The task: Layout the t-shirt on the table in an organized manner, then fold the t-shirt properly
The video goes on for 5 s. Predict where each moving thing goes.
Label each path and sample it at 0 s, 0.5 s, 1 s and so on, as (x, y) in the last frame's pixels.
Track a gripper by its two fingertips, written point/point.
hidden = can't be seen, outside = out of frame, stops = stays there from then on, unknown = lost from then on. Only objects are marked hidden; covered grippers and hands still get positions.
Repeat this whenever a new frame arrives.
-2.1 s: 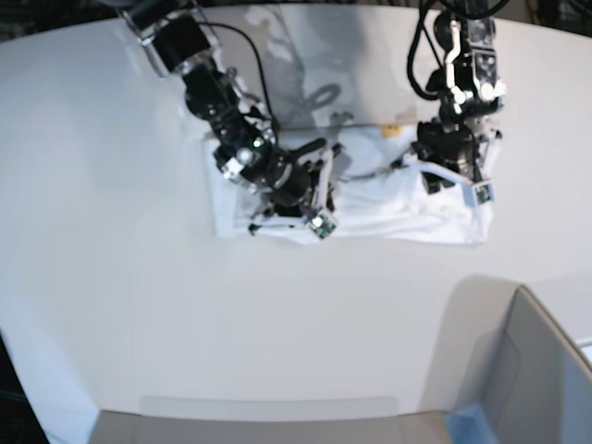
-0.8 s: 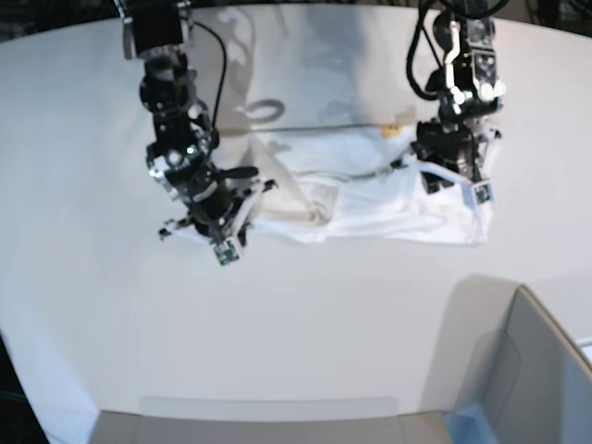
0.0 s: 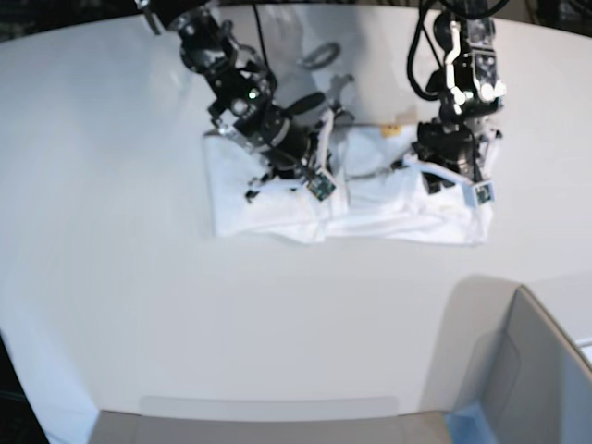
robot's left gripper: (428, 186)/(414, 189) (450, 194)/(429, 198) (498, 216)/(471, 217) (493, 205)/(467, 207) (508, 193)/(489, 199) (495, 180)/(484, 185) (496, 192)/(484, 198) (482, 195)/(467, 198) (472, 191)/(458, 195) (478, 195)/(462, 197) (474, 186)/(460, 188)
robot's right gripper: (317, 197)/(317, 197) (257, 205)/(257, 205) (250, 192)/(249, 192) (248, 188)/(248, 189) (245, 187)/(245, 187) stops

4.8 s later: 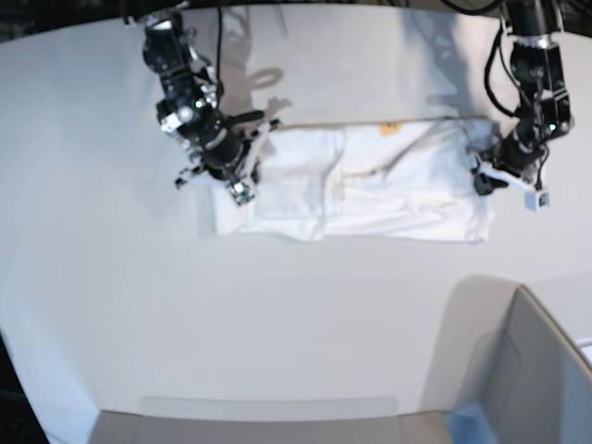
white t-shirt: (352, 181) (350, 181) (353, 181) (357, 182) (364, 186) (371, 189) (363, 188) (355, 187) (347, 186) (339, 185) (338, 183)
robot's left gripper: (482, 186)/(468, 189) (446, 186)/(432, 186) (473, 189)/(471, 189) (469, 209)/(466, 210) (435, 215)/(432, 215) (424, 213)/(421, 213) (412, 215)/(409, 214) (345, 212)/(343, 212) (322, 210)/(319, 209) (296, 201)/(293, 200) (292, 203)/(281, 199)
robot's right gripper: (242, 185)/(242, 185) (243, 185)/(242, 185) (245, 184)/(244, 185) (245, 184)/(245, 184) (257, 189)/(256, 189) (291, 201)/(291, 201) (222, 192)/(222, 192) (253, 191)/(253, 191) (260, 190)/(259, 190) (244, 192)/(243, 192) (232, 195)/(232, 195)

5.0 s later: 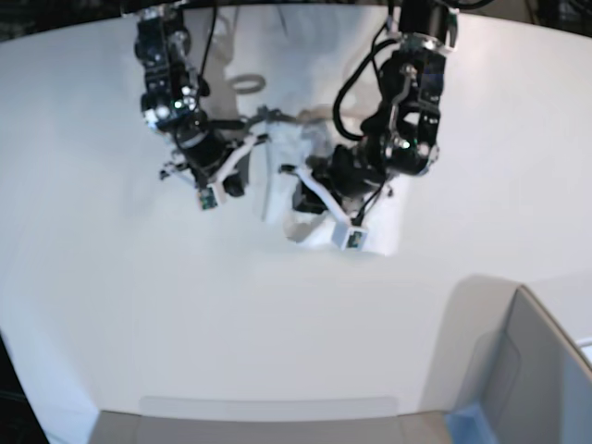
white t-shirt: (338, 183) (338, 181) (338, 181) (337, 181) (331, 179) (328, 179) (325, 179) (330, 177) (339, 169) (340, 166) (359, 169)
robot's left gripper: (292, 203)/(281, 199) (317, 214)/(316, 213) (283, 156)/(283, 156) (280, 213)/(280, 213) (267, 208)/(266, 208) (366, 241)/(366, 241) (356, 224)/(356, 224) (368, 207)/(368, 207) (386, 157)/(386, 157) (340, 164)/(340, 164) (249, 131)/(248, 130)
robot's right gripper: (232, 195)/(232, 195) (184, 205)/(184, 205) (182, 210)/(182, 210) (181, 208)/(181, 208) (183, 208)/(182, 208) (222, 208)/(221, 208) (299, 146)/(299, 146) (291, 153)/(290, 153) (261, 225)/(260, 225) (205, 238)/(205, 238) (136, 201)/(136, 201)

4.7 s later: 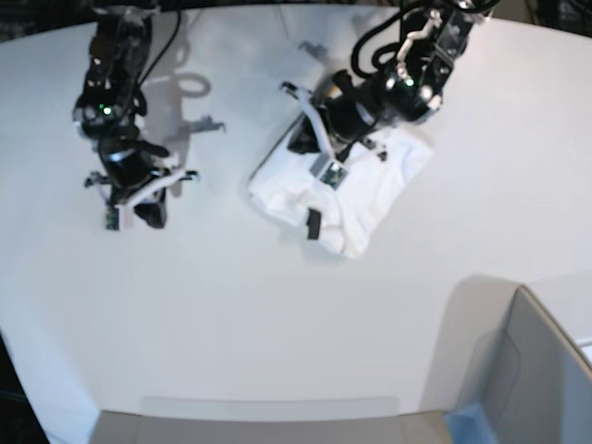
white t-shirt: (340, 166) (371, 171) (403, 176) (430, 180) (442, 179) (450, 179) stops
robot's left gripper: (280, 136)/(279, 136) (252, 144)/(252, 144) (289, 183)/(288, 183) (369, 211)/(368, 211) (356, 220)/(355, 219) (459, 209)/(459, 209) (491, 134)/(490, 134) (516, 71)/(516, 71) (509, 12)/(509, 12) outside outside
robot's right gripper: (151, 224)/(151, 224) (135, 200)/(135, 200) (134, 199)/(134, 199) (134, 197)/(134, 197) (139, 202)/(139, 202) (193, 184)/(193, 184) (200, 126)/(199, 126) (200, 68)/(200, 68) (190, 14)/(189, 14) outside outside

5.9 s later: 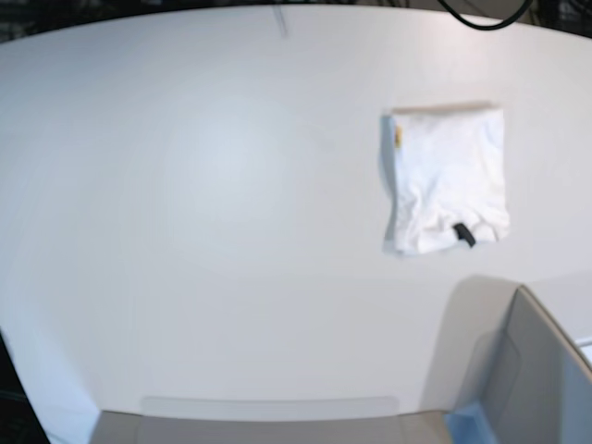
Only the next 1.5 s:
robot's right gripper: outside outside outside (160, 5)/(160, 5)

